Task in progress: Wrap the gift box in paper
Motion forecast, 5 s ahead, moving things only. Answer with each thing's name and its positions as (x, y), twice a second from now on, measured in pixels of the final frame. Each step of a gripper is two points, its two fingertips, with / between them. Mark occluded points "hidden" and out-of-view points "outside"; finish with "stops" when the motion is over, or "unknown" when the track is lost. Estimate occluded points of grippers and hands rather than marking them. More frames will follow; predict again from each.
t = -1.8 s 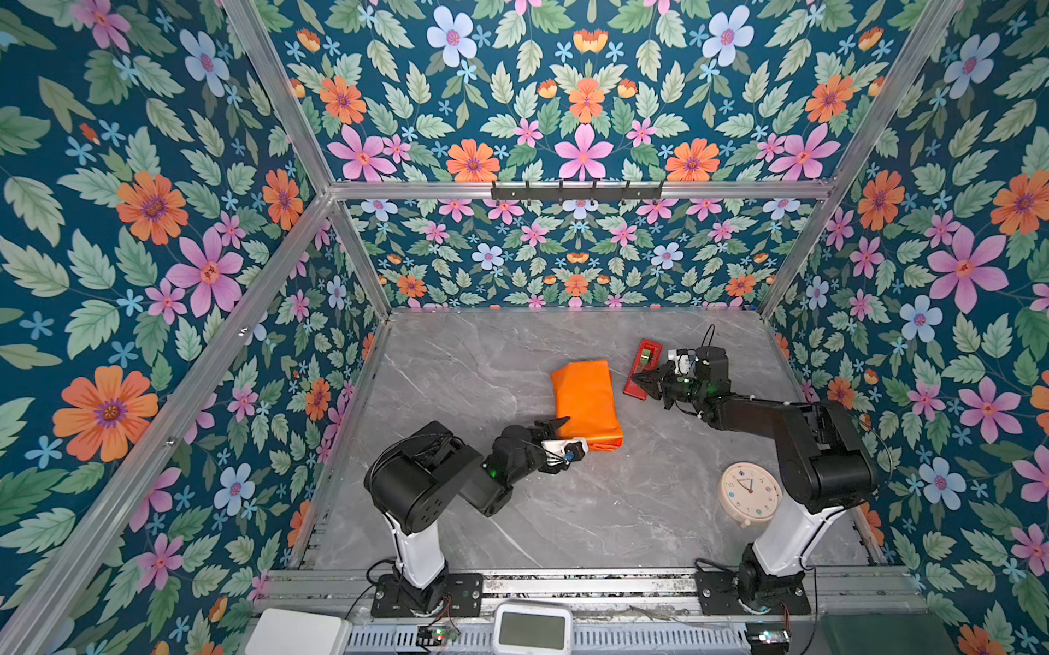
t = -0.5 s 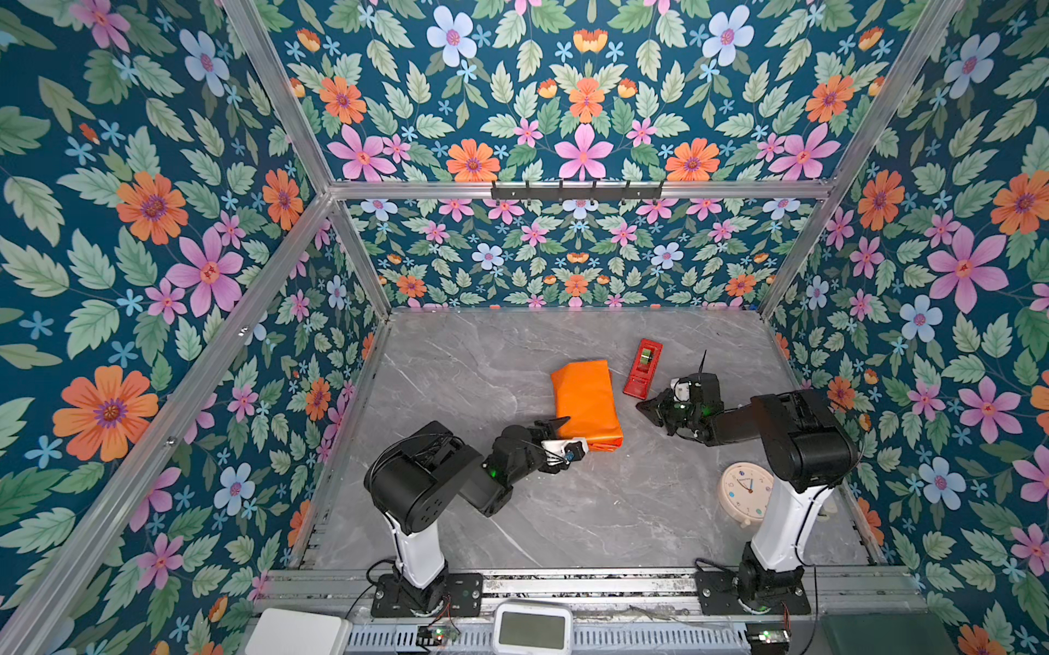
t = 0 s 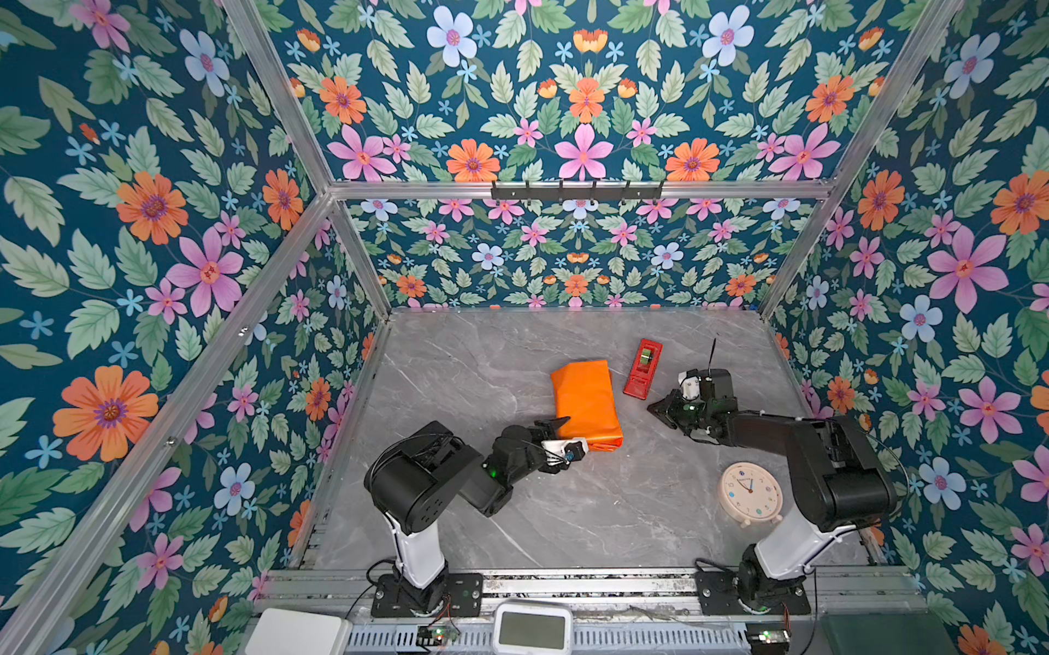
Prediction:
robot's right gripper: (648, 407)/(648, 408) (645, 375)/(653, 382) (642, 367)/(649, 375) (638, 368)/(643, 375) (638, 369)/(639, 370) (639, 358)/(639, 359) (634, 363)/(634, 364) (631, 379)/(631, 379) (632, 390)/(633, 390) (644, 401)/(645, 401) (644, 408)/(644, 408)

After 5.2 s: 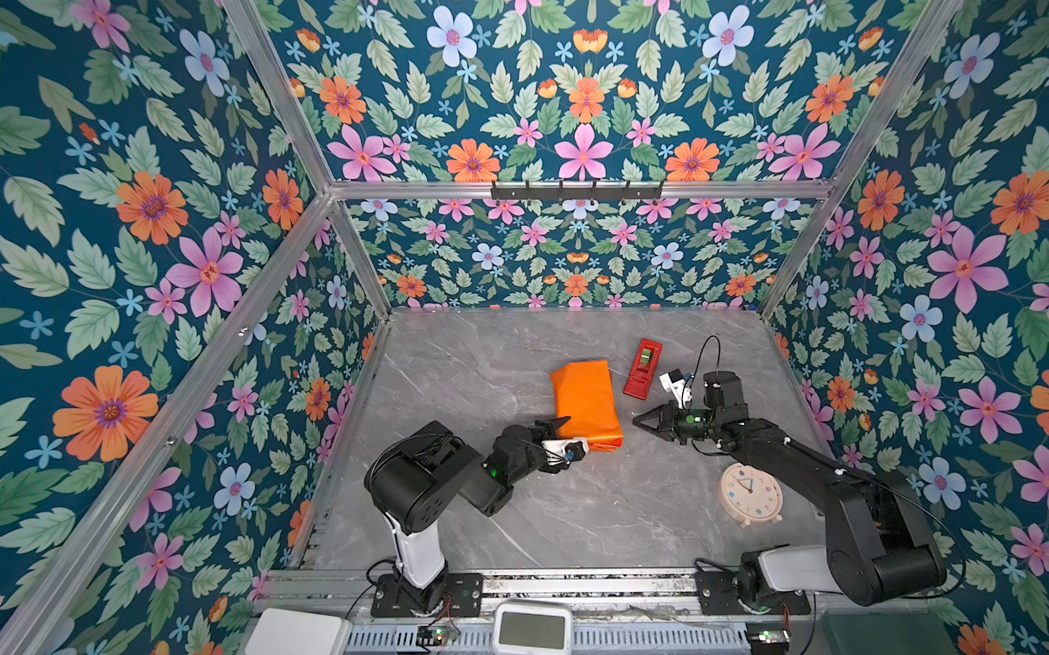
robot's right gripper: (633, 420)/(633, 421) (622, 440)/(627, 443) (630, 458)/(641, 466) (637, 463)/(647, 477) (634, 462)/(646, 468) (599, 466)/(600, 466) (583, 452)/(584, 452) (581, 450)/(581, 450) (586, 442)/(591, 443) (588, 440)/(598, 441) (593, 440)/(604, 441)

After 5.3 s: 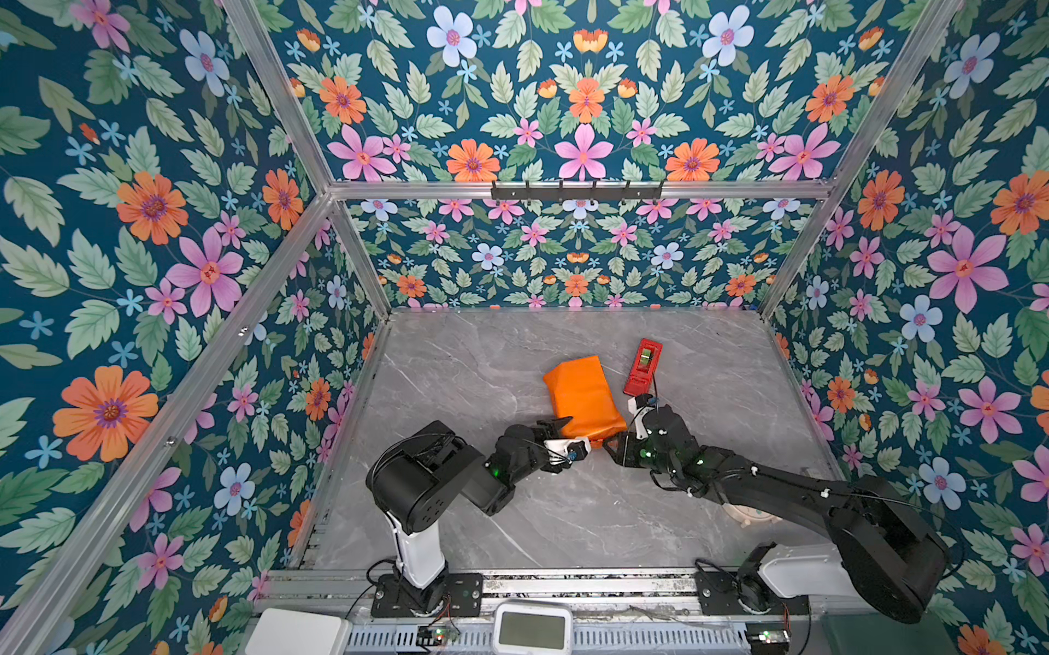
robot's right gripper: (603, 443)/(615, 445) (596, 468)/(608, 470) (613, 487)/(631, 493) (631, 485)/(650, 486) (614, 504)/(633, 502) (583, 503)/(601, 504) (605, 483)/(619, 489) (621, 468)/(630, 482) (632, 454)/(637, 468) (635, 444)/(638, 458) (644, 397)/(650, 408)

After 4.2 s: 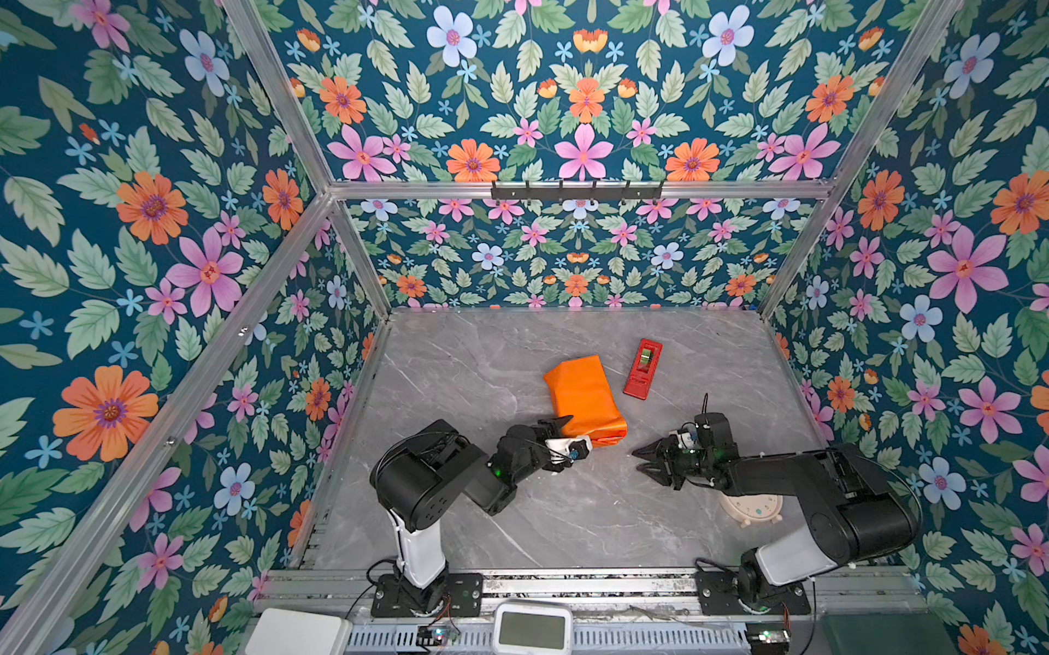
robot's right gripper: (633, 454)/(637, 467) (642, 420)/(645, 433) (645, 383)/(650, 394) (646, 367)/(651, 376) (641, 369)/(645, 377) (638, 367)/(640, 373) (637, 369)/(637, 369) (637, 364)/(637, 365) (634, 359)/(634, 360) (629, 373)/(629, 373) (628, 390)/(628, 390)

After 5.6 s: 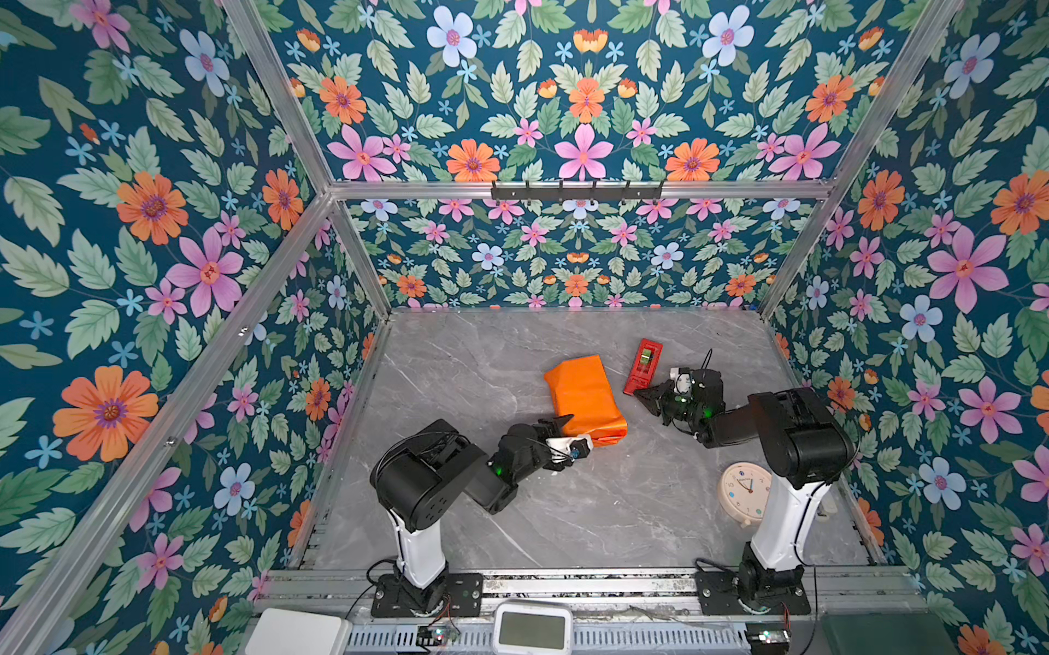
robot's right gripper: (636, 393)/(636, 393) (643, 404)/(643, 405) (642, 425)/(642, 425) (602, 456)/(603, 456) (585, 449)/(585, 450) (586, 450)/(587, 450) (587, 446)/(588, 446) (585, 441)/(588, 443) (586, 436)/(592, 440) stops

